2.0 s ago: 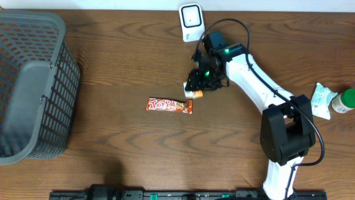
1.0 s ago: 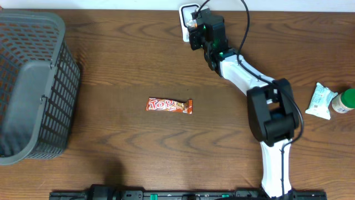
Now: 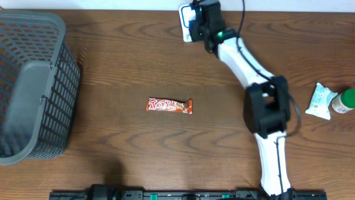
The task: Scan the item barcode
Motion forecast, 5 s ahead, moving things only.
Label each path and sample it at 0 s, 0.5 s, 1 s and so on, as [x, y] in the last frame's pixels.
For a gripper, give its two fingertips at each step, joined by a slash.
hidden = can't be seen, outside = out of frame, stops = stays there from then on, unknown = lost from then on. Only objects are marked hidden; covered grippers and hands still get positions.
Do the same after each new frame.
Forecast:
small orange packet: hidden [262, 54] [296, 79] [303, 89] stops
red Top candy bar: [169, 106] [169, 106] [169, 106] [169, 106] [169, 106] [169, 106] [169, 106] [169, 106] [168, 106] [165, 107] [180, 106]
robot's right gripper: [190, 22]/[199, 19] [257, 51]/[269, 51] [300, 80]/[311, 83] [300, 69]/[327, 79] [258, 50]/[280, 61] [197, 88]/[218, 91] [178, 106]/[198, 103] [175, 105]/[196, 105] [169, 105]/[186, 105] [176, 112]/[178, 112] [185, 116]/[185, 116]

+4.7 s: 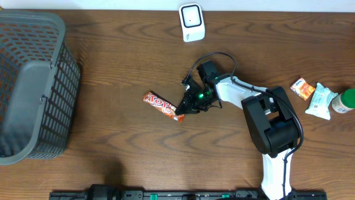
red Top candy bar: [164, 107] [191, 105] hidden [215, 107] hidden hidden [188, 128] [182, 135] [181, 137] [178, 141] [177, 142]
robot's right gripper: [177, 113]/[177, 113] [201, 112]/[201, 112] [243, 97]/[243, 97] [226, 111]/[226, 111] [196, 140]/[197, 136] [172, 131]/[178, 122] [194, 118]/[194, 118] [195, 135]/[195, 135] [184, 130]/[184, 130] [181, 146]/[181, 146] [174, 138]/[175, 138]

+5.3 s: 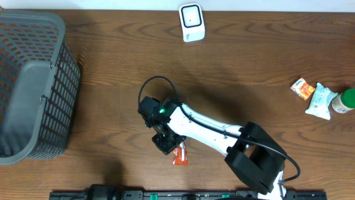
red Top candy bar: [177, 142] [183, 142] [188, 128] [191, 120] [191, 120] [191, 120] [192, 109] [194, 96] [194, 83] [189, 71] [186, 69]
robot's right gripper: [169, 148]/[169, 148] [180, 152]/[180, 152] [194, 129]/[202, 123] [183, 121]/[203, 109] [194, 122]/[203, 102] [194, 126]/[198, 109] [196, 122]/[196, 122] [203, 94]/[203, 94] [199, 82]/[199, 82] [198, 69]/[198, 69] [197, 67]/[197, 67]

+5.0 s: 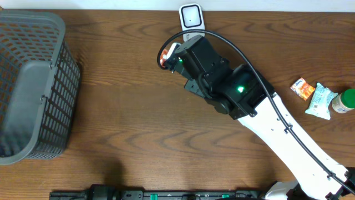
red Top candy bar: [186, 67] [195, 90] [204, 97] [204, 97] [204, 97] [204, 97] [204, 97] [204, 97] [204, 97] [204, 92] [209, 89]
robot's right gripper: [198, 65]/[198, 65] [198, 90]/[198, 90] [200, 110]/[207, 101] [208, 90]/[223, 78] [209, 100]/[221, 96] [215, 100]/[231, 108] [211, 99]/[221, 114] [210, 103]/[215, 121] [209, 100]/[215, 113] [215, 101]/[215, 101] [223, 92]/[223, 92]

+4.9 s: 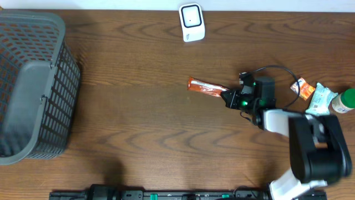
red Top candy bar: [210, 89] [206, 92] [204, 89] [210, 62] [206, 19] hidden [191, 18] [198, 29] [233, 41] [275, 55] [305, 63]
robot's right gripper: [222, 93]/[222, 93] [220, 91]/[220, 91] [220, 92]/[220, 92] [225, 60]/[225, 60] [218, 7]/[218, 7] [201, 6]/[201, 6] [193, 36]/[193, 36] [198, 48]/[198, 48] [249, 33]/[249, 33] [293, 52]/[293, 52] [325, 61]/[327, 62]

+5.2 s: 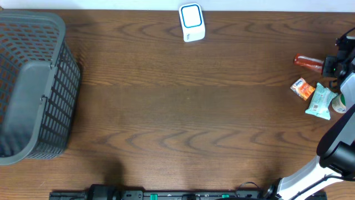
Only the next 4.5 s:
robot's right gripper: [328, 60]/[342, 62] [311, 48]/[335, 51] [307, 23]/[346, 21] [319, 53]/outside [309, 66]/outside [314, 79]/outside [294, 112]/[349, 107] [272, 107]/[310, 104] [269, 107]/[302, 109] [265, 112]/[296, 114]

